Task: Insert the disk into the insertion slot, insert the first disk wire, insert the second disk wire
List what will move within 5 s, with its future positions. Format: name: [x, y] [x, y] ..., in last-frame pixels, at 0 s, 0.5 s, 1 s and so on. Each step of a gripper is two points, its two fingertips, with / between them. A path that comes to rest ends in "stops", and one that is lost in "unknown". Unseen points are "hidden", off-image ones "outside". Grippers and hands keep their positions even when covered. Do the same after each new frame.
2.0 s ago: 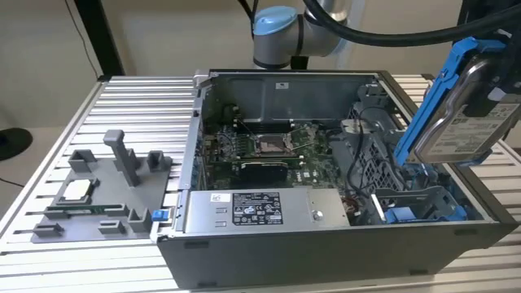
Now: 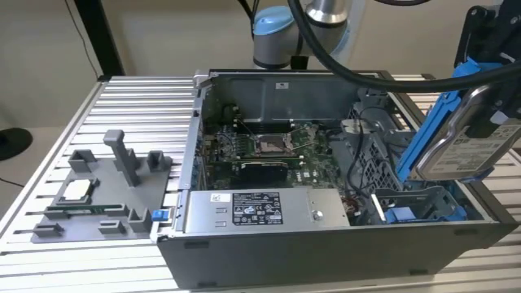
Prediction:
hard disk in blue caddy: [465, 128] [464, 130] [464, 131] [464, 131] [462, 134] [459, 137] [457, 140] [455, 143] [452, 146] [450, 150] [447, 154]
gripper: [466, 125]/[466, 125] [464, 129]/[464, 129] [464, 129]/[464, 129] [463, 130]/[463, 130] [462, 132]/[462, 132] [459, 135]/[459, 135] [457, 139]/[457, 139] [454, 141]/[454, 141] [452, 144]/[452, 144] [450, 146]/[450, 146] [446, 150]/[446, 150]

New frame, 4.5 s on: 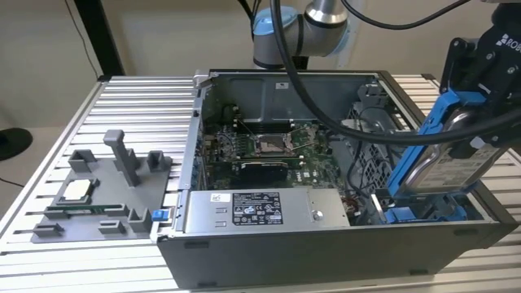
hard disk in blue caddy: [450, 150] [447, 154] [443, 159] [441, 163] [438, 166] [435, 169] [433, 172] [430, 176] [428, 178] stops
gripper: [450, 146]/[450, 146] [446, 150]/[446, 150] [442, 154]/[442, 154] [439, 158]/[439, 158] [436, 161]/[436, 161] [433, 163]/[433, 163] [429, 166]/[429, 166] [426, 169]/[426, 169] [423, 173]/[423, 173] stops

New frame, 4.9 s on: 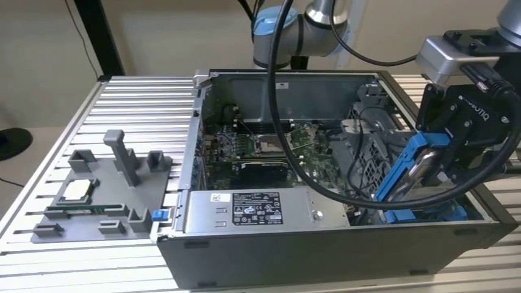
hard disk in blue caddy: [427, 180] [427, 180] [427, 180] [421, 189] [411, 203] [401, 218] stops
gripper: [423, 174]/[423, 174] [423, 174]/[423, 174] [423, 174]/[423, 174] [420, 167]/[428, 179] [412, 144]/[447, 197] [412, 144]/[447, 197] [412, 144]/[447, 197] [413, 143]/[448, 196] [416, 138]/[452, 191] [418, 134]/[455, 187] [417, 133]/[454, 185]

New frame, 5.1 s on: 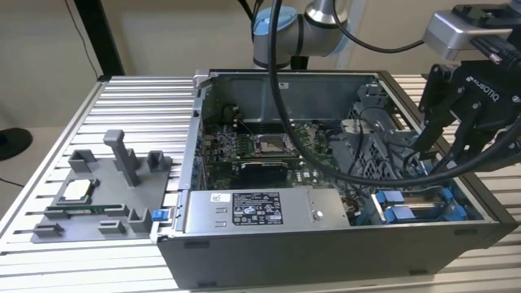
gripper: [417, 132]/[453, 184] [417, 129]/[454, 180] [418, 124]/[456, 175] stops

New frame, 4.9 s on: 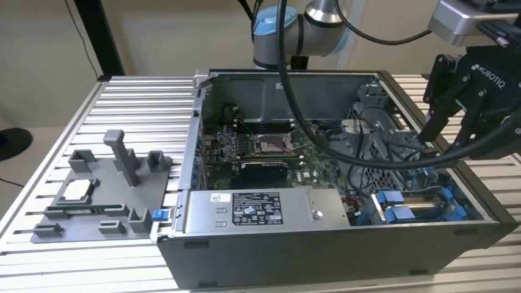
gripper: [421, 123]/[459, 173] [420, 124]/[458, 174] [419, 125]/[456, 174] [418, 125]/[455, 174] [416, 123]/[451, 171] [413, 122]/[449, 168] [412, 126]/[451, 171] stops

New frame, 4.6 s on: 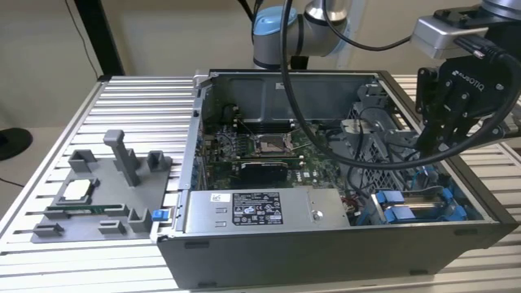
gripper: [412, 126]/[454, 170] [412, 126]/[454, 169] [413, 125]/[455, 169] [413, 125]/[455, 168] [426, 150]/[426, 150] [427, 151]/[427, 151] [427, 151]/[427, 151] [427, 151]/[427, 151] [430, 153]/[430, 153] [435, 156]/[435, 156] [438, 159]/[438, 159]

